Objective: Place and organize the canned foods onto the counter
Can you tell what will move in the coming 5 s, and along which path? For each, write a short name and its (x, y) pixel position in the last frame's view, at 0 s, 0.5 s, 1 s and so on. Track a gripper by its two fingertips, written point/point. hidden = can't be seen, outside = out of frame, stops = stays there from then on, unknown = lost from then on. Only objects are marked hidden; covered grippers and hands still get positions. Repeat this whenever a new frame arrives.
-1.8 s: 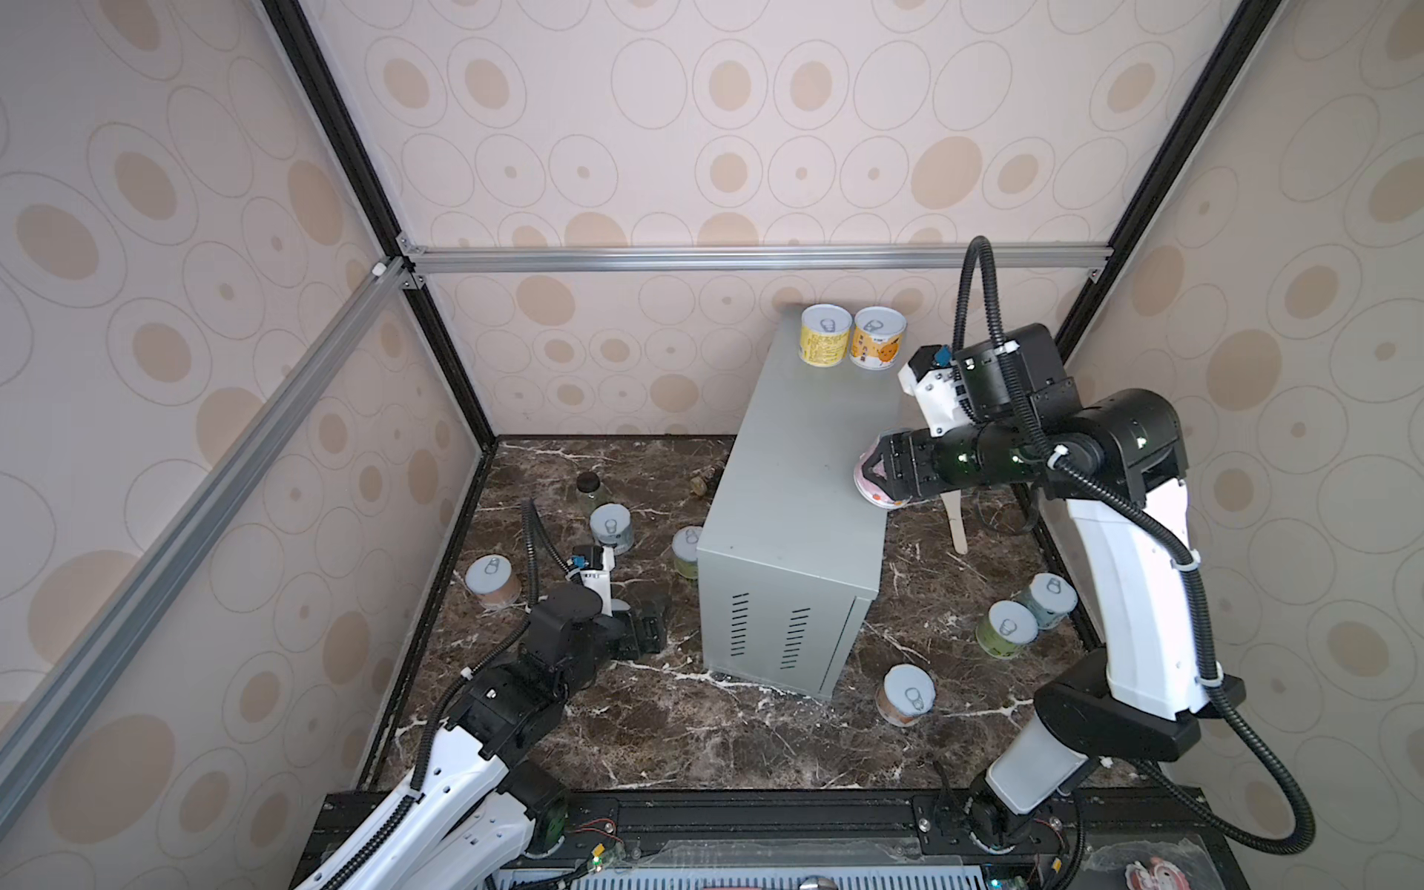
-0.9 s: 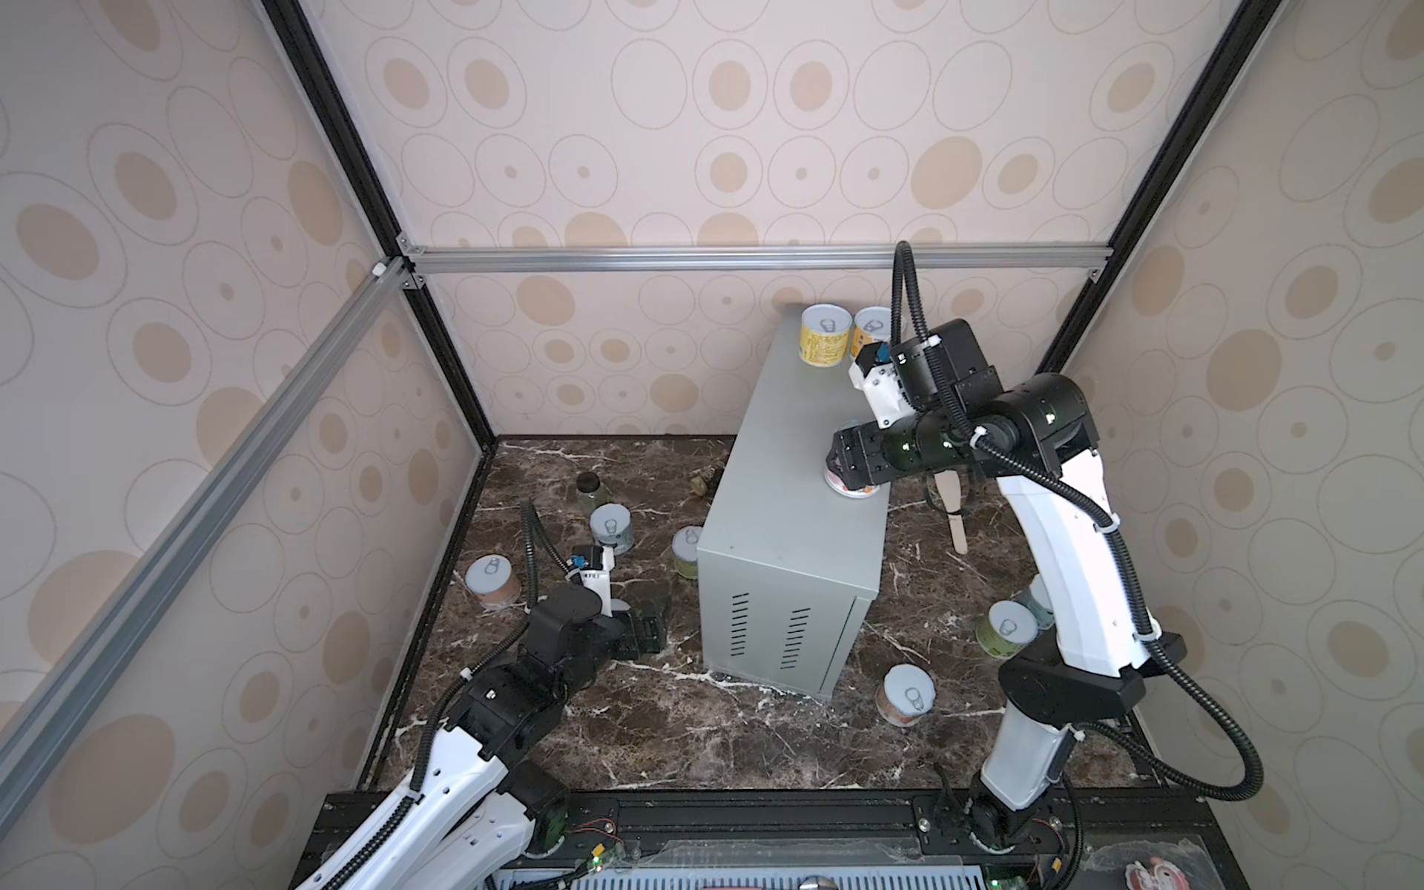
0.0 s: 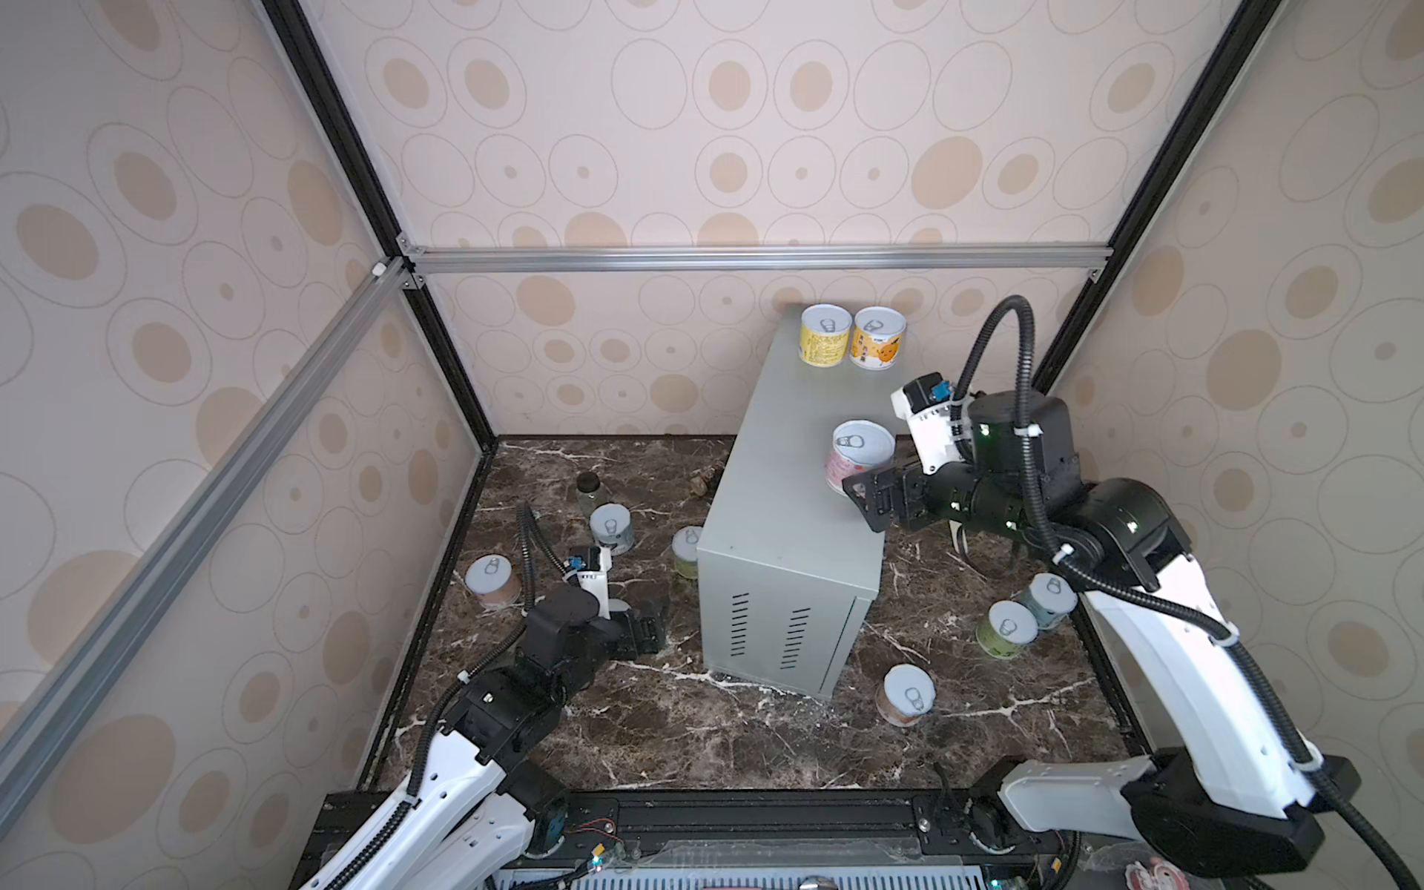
pink can: (861, 458) (861, 458) (870, 447) (876, 430) (873, 394) (869, 377) stops
robot's left gripper: (608, 600)/(666, 599) (601, 597)/(660, 596) (604, 599)/(663, 598) (607, 599)/(665, 598) (606, 598)/(665, 598) (608, 600)/(666, 599) (607, 600)/(665, 599) (600, 599)/(659, 596) (589, 603)/(650, 598) (571, 606)/(634, 594) (555, 599)/(620, 584)
robot's right gripper: (843, 477)/(906, 454) (837, 482)/(893, 466) (835, 459)/(879, 451) (854, 435)/(897, 432) (857, 395)/(898, 393) (854, 378)/(895, 375) (858, 376)/(899, 374) (844, 383)/(900, 378) (859, 385)/(919, 379) (894, 377)/(958, 372) (949, 447)/(1013, 451)

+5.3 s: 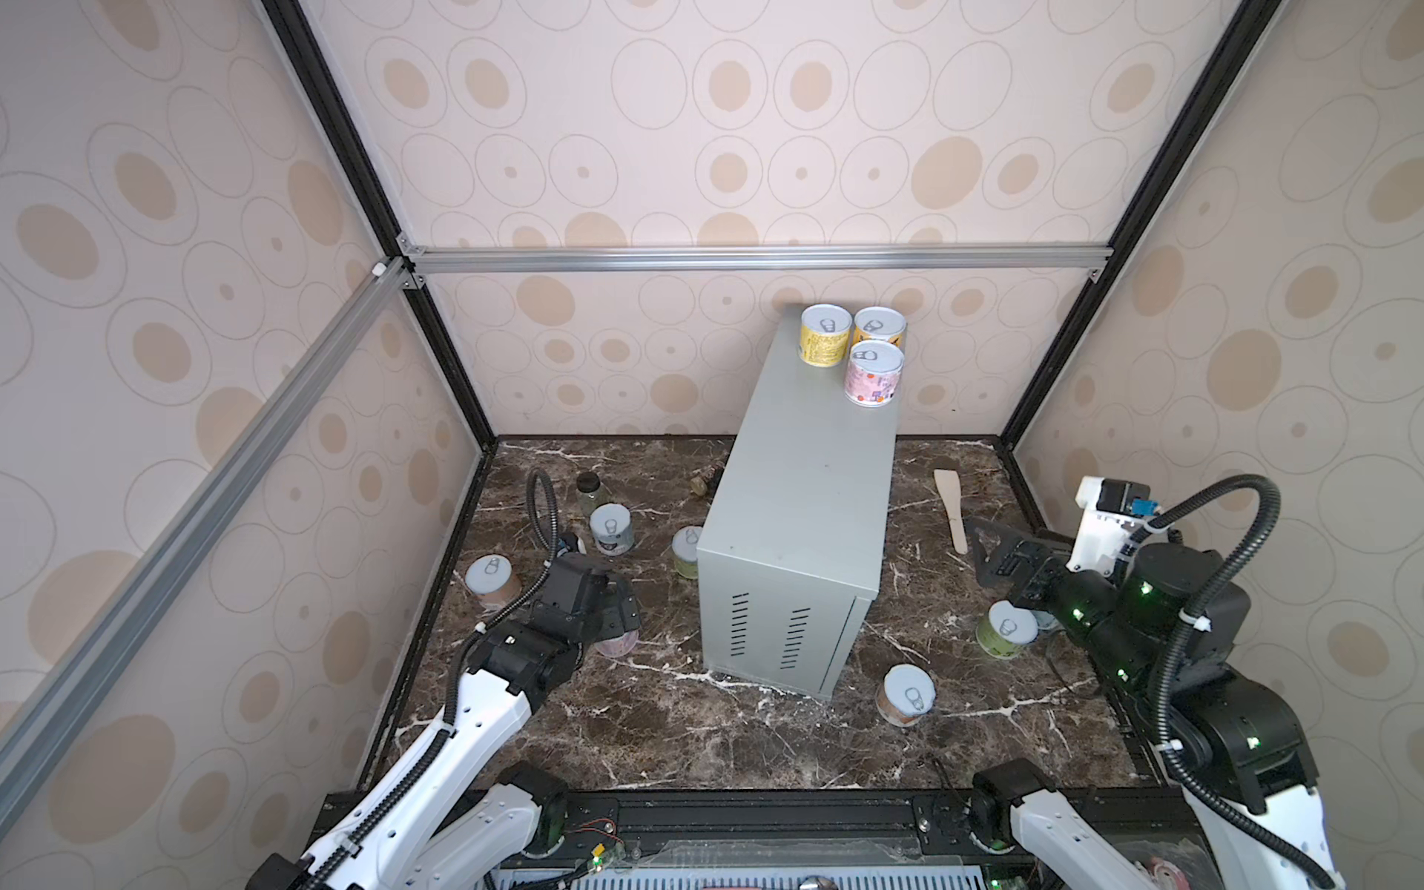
pink can: (614, 630) (614, 630) hidden hidden hidden hidden hidden hidden (603, 567) (619, 496) (690, 464)
robot's left gripper: (566, 608)/(628, 593) (575, 626)/(634, 611) (580, 636)/(637, 621) (581, 641)/(636, 625) (583, 639)/(633, 624) (583, 642)/(625, 628) (576, 636)/(619, 621) (582, 613)/(628, 601) (580, 574)/(629, 569) (594, 501)/(646, 502) (660, 451)/(713, 460)
robot's right gripper: (977, 519)/(1042, 532) (943, 584)/(996, 609) (921, 590)/(970, 616) (911, 587)/(957, 612) (903, 583)/(948, 607) (909, 584)/(953, 607) (910, 593)/(954, 615) (905, 599)/(949, 621) (893, 596)/(937, 613) stops

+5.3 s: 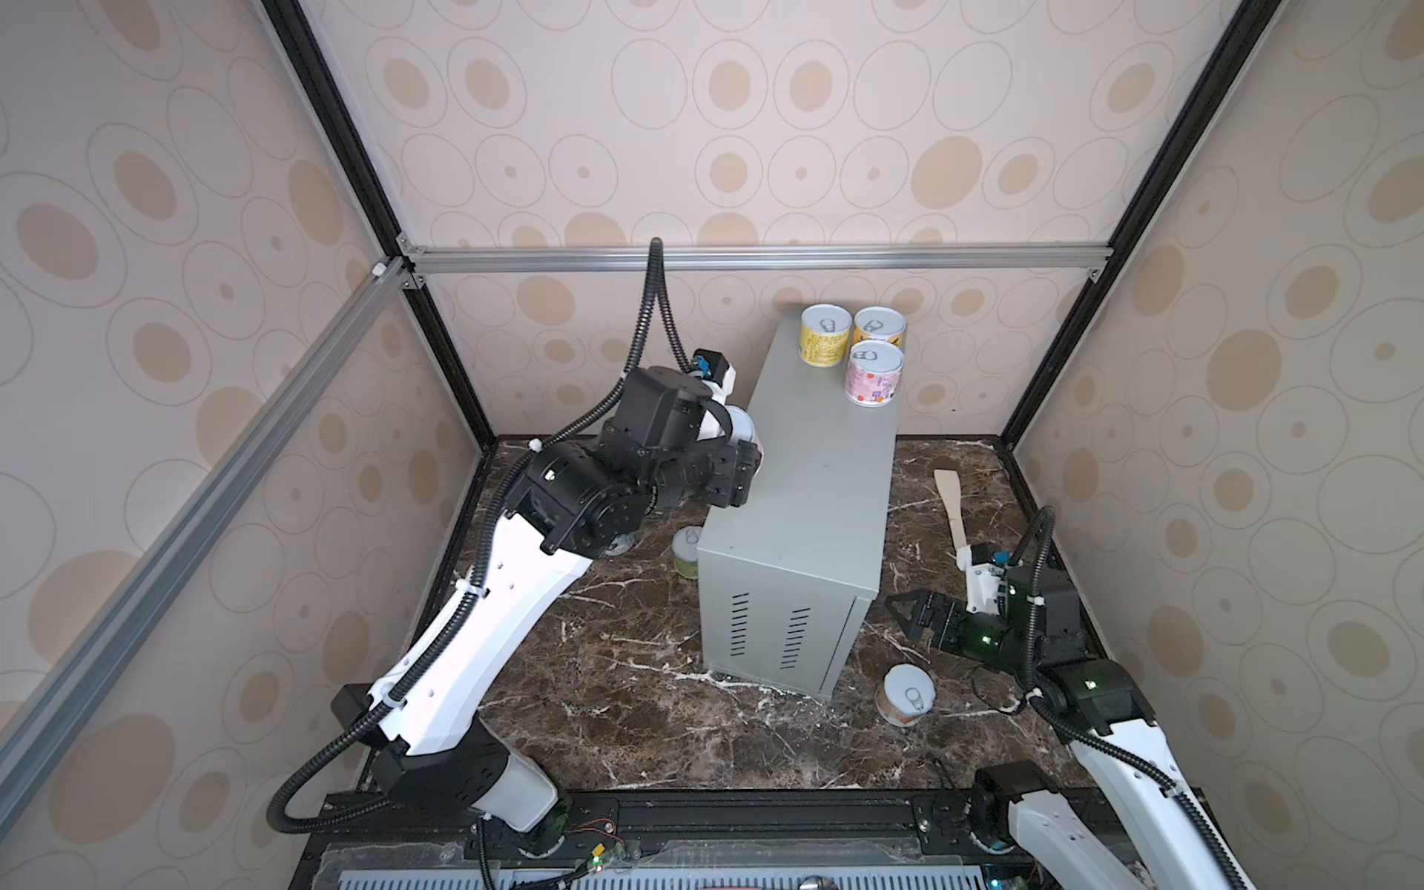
pink can: (728, 447) (763, 456) (775, 458) (777, 458) (777, 458) (781, 455) (796, 433) (812, 391) (819, 368) stops
robot's left gripper: (702, 443)/(756, 459) (738, 450)/(790, 471) (751, 437)/(814, 464) (718, 443)/(789, 476) (718, 487)/(773, 514) (745, 470)/(800, 492) (765, 443)/(813, 458) (778, 399)/(819, 409) (788, 377)/(826, 386) (796, 378)/(833, 388) (789, 375)/(841, 392)

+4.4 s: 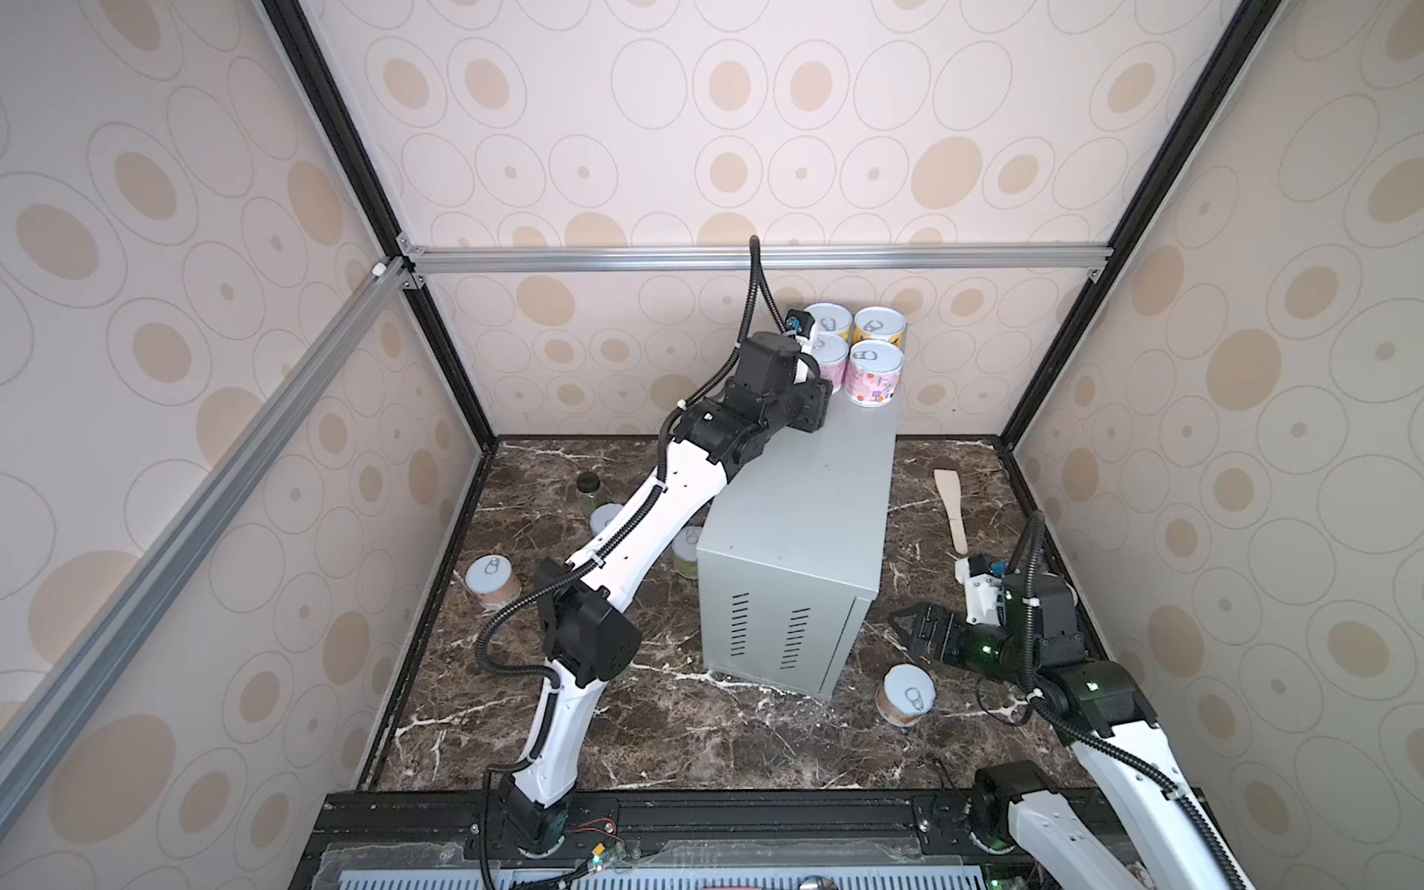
orange and white can: (906, 694) (906, 694) (906, 694) (906, 694) (906, 694) (906, 694) (906, 694) hidden hidden (914, 659) (914, 654)
robot's left gripper: (793, 378)/(830, 388) (791, 375)/(841, 391) (758, 377)/(820, 396) (690, 431)/(756, 451) (609, 520)/(677, 528) (573, 588)/(638, 583) (587, 616)/(647, 607) (600, 621)/(657, 613) (604, 621)/(661, 614) stops
robot's right gripper: (891, 615)/(937, 629) (897, 614)/(945, 629) (910, 625)/(963, 643) (903, 647)/(959, 664) (879, 673)/(938, 684) (869, 679)/(928, 689) (875, 691)/(933, 704) (875, 690)/(923, 702) (887, 668)/(933, 679) (899, 646)/(943, 663) (892, 634)/(947, 657)

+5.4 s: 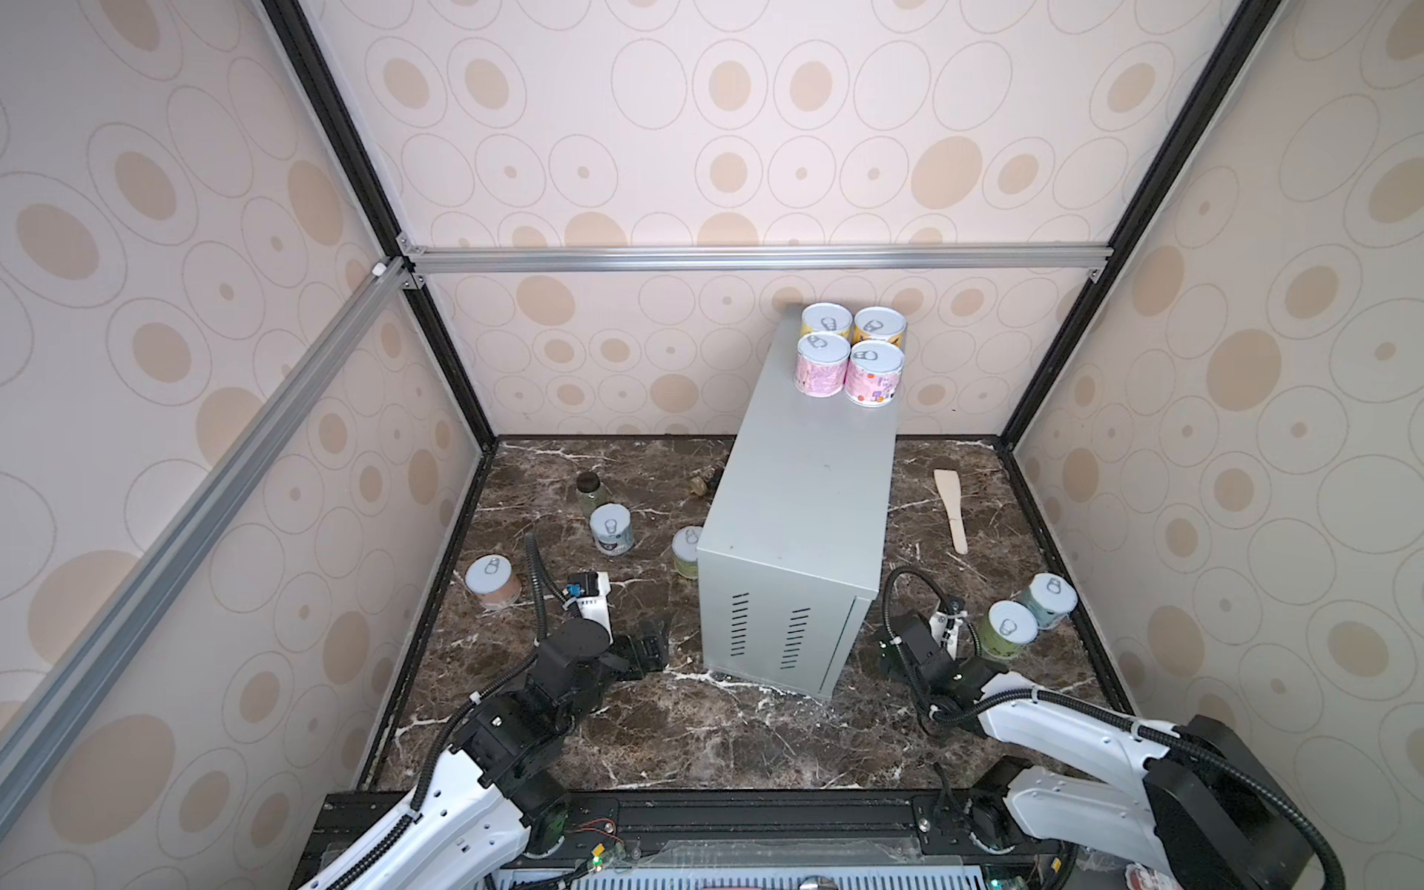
orange and white can: hidden hidden hidden hidden hidden hidden (951, 532) (912, 465) (872, 443) (874, 434) (868, 421)
robot's left gripper: (612, 623)/(668, 617) (612, 624)/(667, 619) (612, 624)/(667, 619) (613, 625)/(669, 620) (608, 615)/(665, 610) (596, 593)/(658, 593) (595, 570)/(661, 573) (593, 589)/(657, 593) stops
robot's right gripper: (894, 638)/(949, 663) (899, 638)/(951, 665) (900, 638)/(942, 658) (903, 638)/(945, 658) (907, 613)/(952, 631) (929, 589)/(981, 599) (923, 528)/(978, 528) (880, 468)/(936, 463) (845, 441)/(898, 435) (848, 428)/(900, 426) (843, 413)/(894, 412)

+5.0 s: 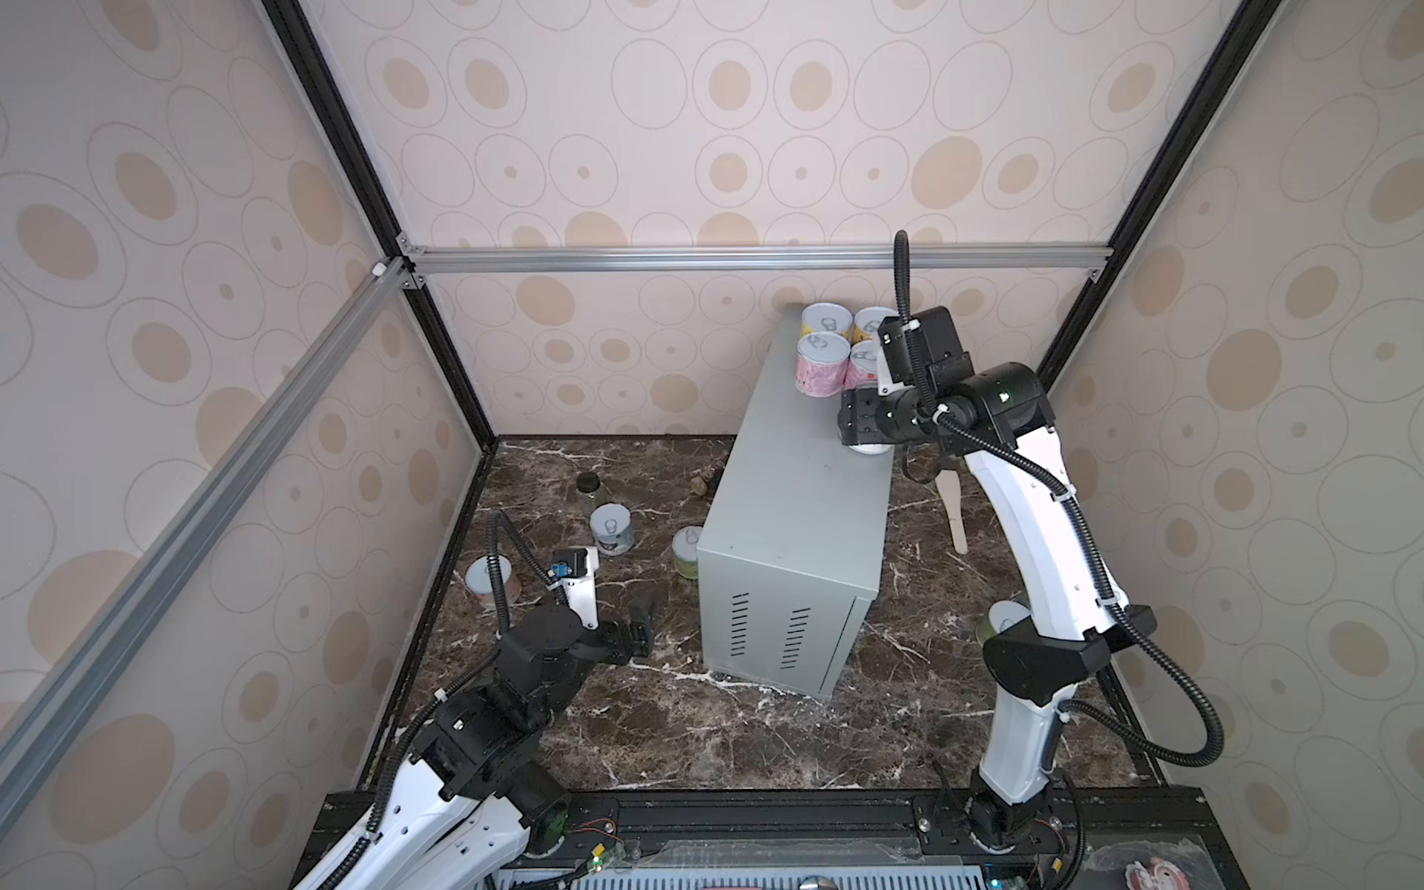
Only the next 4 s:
robot's left gripper: (593, 587)/(656, 593) (592, 587)/(656, 593) (588, 586)/(652, 591) (561, 587)/(628, 584) (546, 583)/(615, 573) (545, 583)/(615, 570) (524, 581)/(590, 558) (472, 593)/(530, 557) (464, 595)/(518, 558)
robot's right gripper: (843, 413)/(894, 412) (839, 409)/(890, 409) (830, 409)/(893, 410) (854, 385)/(923, 388) (931, 454)/(1004, 457) (959, 573)/(1024, 589) (949, 609)/(1008, 635) (929, 619)/(985, 644) (918, 619)/(971, 640)

